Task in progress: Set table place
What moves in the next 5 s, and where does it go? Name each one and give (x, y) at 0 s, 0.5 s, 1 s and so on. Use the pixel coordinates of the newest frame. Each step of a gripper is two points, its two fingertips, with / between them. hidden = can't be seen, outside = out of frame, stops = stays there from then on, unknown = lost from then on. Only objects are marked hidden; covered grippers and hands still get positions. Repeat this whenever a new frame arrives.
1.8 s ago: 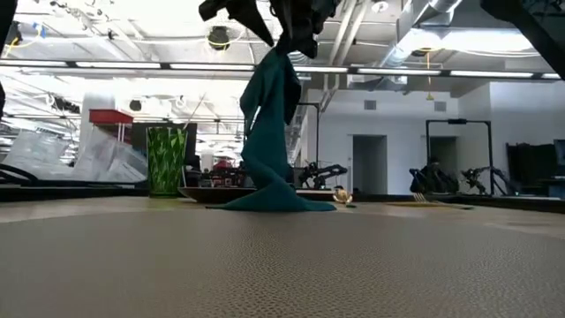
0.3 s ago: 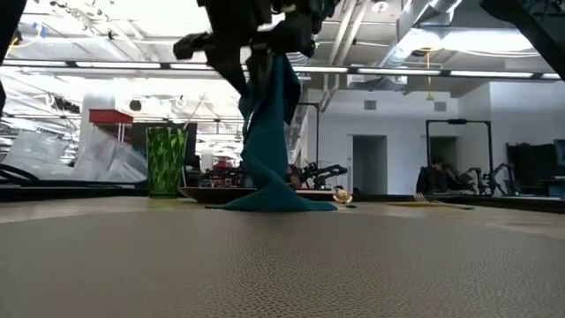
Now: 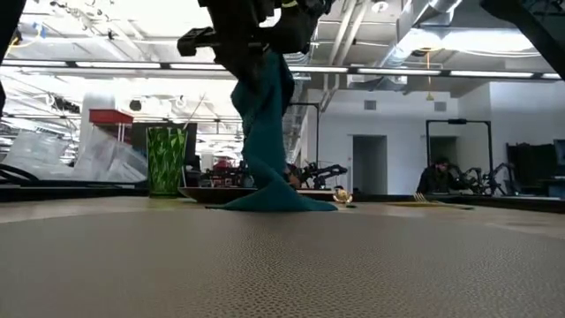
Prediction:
teal cloth napkin: (267, 140) (281, 140) (295, 141) (291, 140) (284, 140) (278, 138) (275, 137) (273, 136) (271, 135) (269, 131) (270, 124)
left gripper: (256, 91)/(260, 90) (225, 59)/(229, 58) (195, 29)/(200, 27) (215, 26)/(225, 22) (242, 39)/(262, 31) (256, 48)/(276, 36) (269, 58)/(286, 45) (281, 66)/(292, 57) (282, 58)/(290, 54) (259, 43)/(266, 40) (191, 27)/(196, 25)
right gripper: (270, 53)/(275, 55) (287, 54)/(291, 56) (303, 55)/(307, 57) (298, 49)/(302, 51) (286, 44)/(290, 46) (280, 40)/(284, 41) (278, 37)/(282, 38) (278, 36)/(282, 38) (277, 35)/(281, 36) (278, 35)/(282, 37) (287, 40)/(292, 41)

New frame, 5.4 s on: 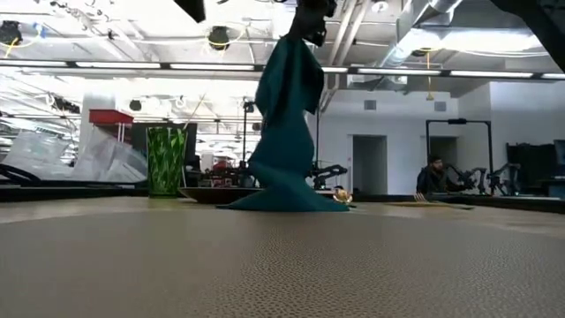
teal cloth napkin: (287, 133) (285, 132) (283, 132) (281, 132) (275, 128) (257, 112) (256, 107) (259, 113) (267, 113) (271, 121) (285, 128)
left gripper: (199, 22)/(204, 19) (226, 37)/(236, 29) (253, 52)/(268, 39) (274, 65)/(291, 51) (261, 66)/(267, 63) (211, 37)/(216, 34) (217, 21)/(221, 19) (221, 17)/(226, 15) outside outside outside
right gripper: (290, 36)/(294, 38) (288, 35)/(292, 37) (286, 34)/(291, 35) (285, 33)/(289, 34) (284, 33)/(289, 35) (285, 34)/(290, 35) outside (305, 2)/(310, 3) outside outside outside

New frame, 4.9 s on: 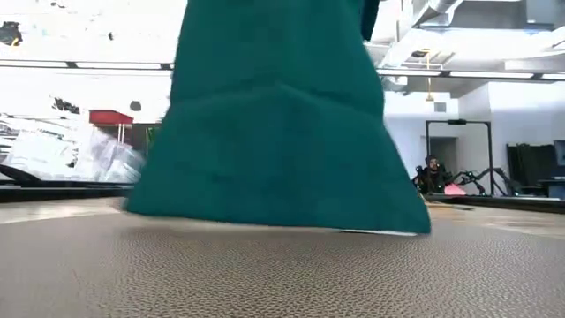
teal cloth napkin: (276, 128) (318, 125) (324, 129) (335, 150) (324, 166) (313, 181) (319, 197) (321, 203) stops
left gripper: outside outside outside outside outside (186, 14)/(192, 11) (218, 83)/(223, 80) (237, 115)/(242, 112) (245, 128)/(250, 125) (249, 145)/(255, 142) (253, 163)/(261, 158)
right gripper: outside outside outside outside outside (301, 95)/(306, 96) (314, 114)/(322, 108) (325, 124)/(334, 115) (328, 124)/(337, 116) (326, 122)/(335, 115) (324, 121)/(332, 114)

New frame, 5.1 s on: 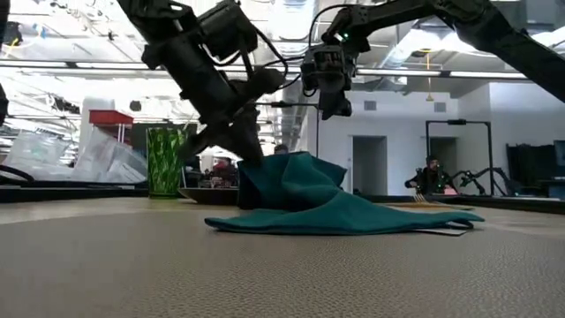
teal cloth napkin: (321, 203) (321, 203) (321, 203) (321, 203) (321, 203) (321, 203) (323, 204) (312, 201) (290, 205) (266, 210) (243, 215)
left gripper: (254, 166)/(262, 162) (247, 168)/(252, 164) (246, 161)/(252, 158) (242, 161)/(254, 154) (238, 161)/(257, 150) (241, 165)/(262, 152) (259, 182)/(267, 176) (238, 156)/(243, 153) (211, 141)/(216, 138) (185, 131)/(190, 128) (159, 121)/(164, 118)

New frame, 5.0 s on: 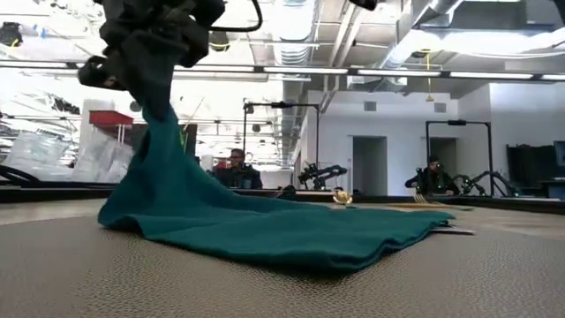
teal cloth napkin: (243, 215) (225, 212) (221, 203) (207, 208) (222, 208) (221, 214) (221, 203) (219, 214) (232, 208) (239, 204) (235, 203)
left gripper: (159, 121)/(164, 118) (117, 165)/(124, 162) (136, 88)/(142, 86) (60, 129)/(67, 125) (114, 101)/(120, 97) (95, 136)/(103, 133) (124, 102)/(132, 99) (93, 135)/(101, 132) (133, 110)/(141, 106) (153, 97)/(161, 94) (142, 103)/(151, 100)

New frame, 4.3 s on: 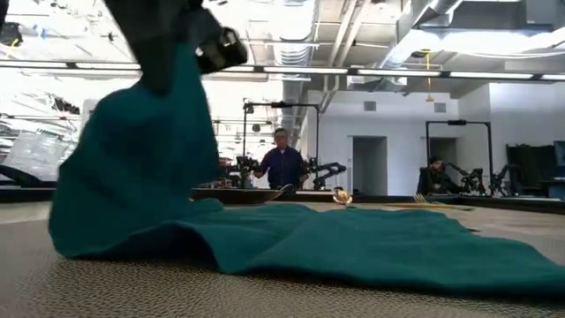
teal cloth napkin: (240, 205) (236, 204) (233, 202) (234, 205) (256, 224) (278, 242) (278, 242) (278, 242) (278, 242) (278, 242) (305, 235)
left gripper: (157, 95)/(165, 91) (146, 101)/(155, 97) (135, 107)/(145, 104) (122, 110)/(140, 112) (102, 101)/(158, 128) (82, 92)/(175, 144) (200, 105)/(238, 122) (259, 130)/(265, 128) (260, 169)/(266, 166) (263, 204)/(269, 202) (273, 203)/(279, 201)
right gripper: outside outside outside outside outside outside outside outside (392, 46)/(402, 56) (407, 35)/(417, 48) (411, 36)/(419, 49)

